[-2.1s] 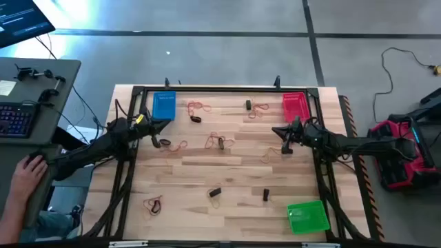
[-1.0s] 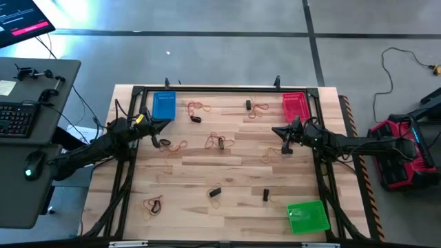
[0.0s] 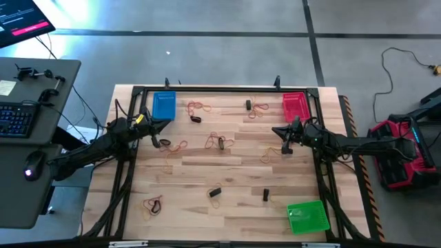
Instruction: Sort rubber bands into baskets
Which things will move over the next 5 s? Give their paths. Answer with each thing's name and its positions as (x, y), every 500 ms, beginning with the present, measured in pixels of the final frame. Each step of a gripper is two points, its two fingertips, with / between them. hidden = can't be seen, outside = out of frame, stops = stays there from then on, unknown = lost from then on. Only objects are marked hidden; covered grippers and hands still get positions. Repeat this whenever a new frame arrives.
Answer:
robot's right gripper: (272, 129)/(272, 129) (272, 129)/(272, 129) (272, 128)/(272, 128) (271, 129)/(271, 129) (271, 129)/(271, 129) (275, 116)/(275, 116) (274, 120)/(274, 120) (264, 119)/(264, 119) (239, 122)/(239, 122) (211, 128)/(211, 128) (194, 138)/(194, 135)

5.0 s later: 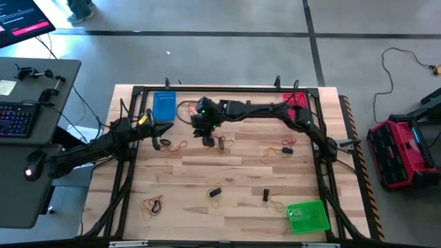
red rubber band: (178, 147) (178, 147) (178, 147) (178, 147) (178, 147) (178, 148) (183, 142) (192, 124) hidden hidden (225, 113)
robot's right gripper: (194, 138)/(194, 135) (188, 148)/(188, 143) (186, 146)/(186, 142) (186, 148)/(186, 144) (187, 148)/(187, 146) (191, 149)/(191, 149) (193, 140)/(193, 140) (202, 127)/(202, 127) (214, 110)/(214, 110) (230, 105)/(230, 105) (233, 100)/(233, 100)

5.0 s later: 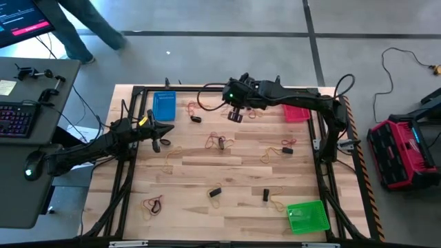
red rubber band: (225, 113) hidden hidden hidden hidden hidden hidden (295, 111) stops
robot's right gripper: (233, 100)/(233, 100) (251, 106)/(251, 106) (286, 93)/(286, 93) (297, 93)/(297, 93) (307, 94)/(307, 94) (306, 93)/(306, 93) (298, 99)/(298, 99) (294, 104)/(294, 104) (292, 105)/(292, 105) (290, 105)/(295, 104) (289, 103)/(289, 103)

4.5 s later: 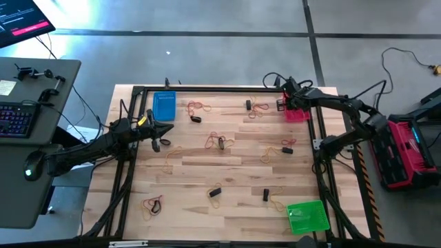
robot's left gripper: (174, 126)/(174, 126) (174, 126)/(174, 126) (173, 125)/(173, 125) (177, 126)/(177, 126) (181, 132)/(181, 132) (181, 138)/(181, 138) (185, 142)/(185, 142) (200, 146)/(200, 146) (206, 165)/(206, 165) (210, 173)/(210, 175) (213, 182)/(212, 190)
robot's right gripper: (290, 105)/(295, 104) (289, 103)/(289, 103) (277, 108)/(277, 108) (269, 117)/(269, 117) (259, 124)/(259, 124) (255, 128)/(255, 128) (254, 132)/(254, 132) (254, 133)/(254, 133) stops

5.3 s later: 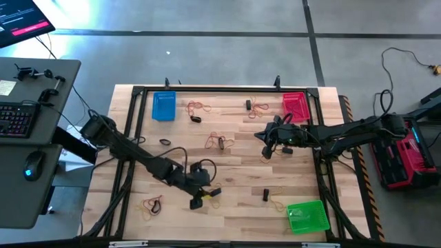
robot's left gripper: (211, 185)/(211, 193) (212, 187)/(213, 194) (215, 190)/(215, 197) (214, 188)/(216, 198) (213, 189)/(215, 197) (213, 187)/(213, 188) (204, 155)/(204, 155) (190, 121)/(190, 121) (177, 112)/(177, 112) (166, 102)/(166, 102) (167, 107)/(167, 107)

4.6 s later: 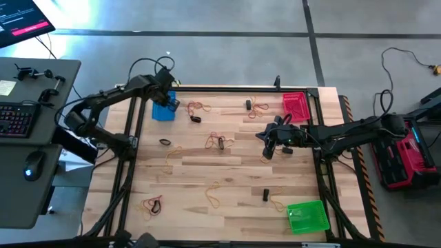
robot's left gripper: (166, 102)/(166, 102) (167, 107)/(167, 107) (167, 109)/(167, 109) (166, 109)/(168, 110) (168, 102)/(174, 105) (166, 99)/(170, 102) (178, 104)/(179, 106) (194, 136)/(195, 138) (202, 151)/(202, 153) (217, 158)/(217, 158) (222, 158)/(222, 158)
robot's right gripper: (256, 136)/(256, 136) (256, 136)/(256, 136) (256, 136)/(256, 136) (256, 136)/(256, 136) (256, 136)/(256, 136) (256, 136)/(256, 136) (255, 135)/(255, 135) (255, 136)/(255, 136) (250, 137)/(250, 137) (248, 140)/(249, 136) (241, 144)/(243, 138)

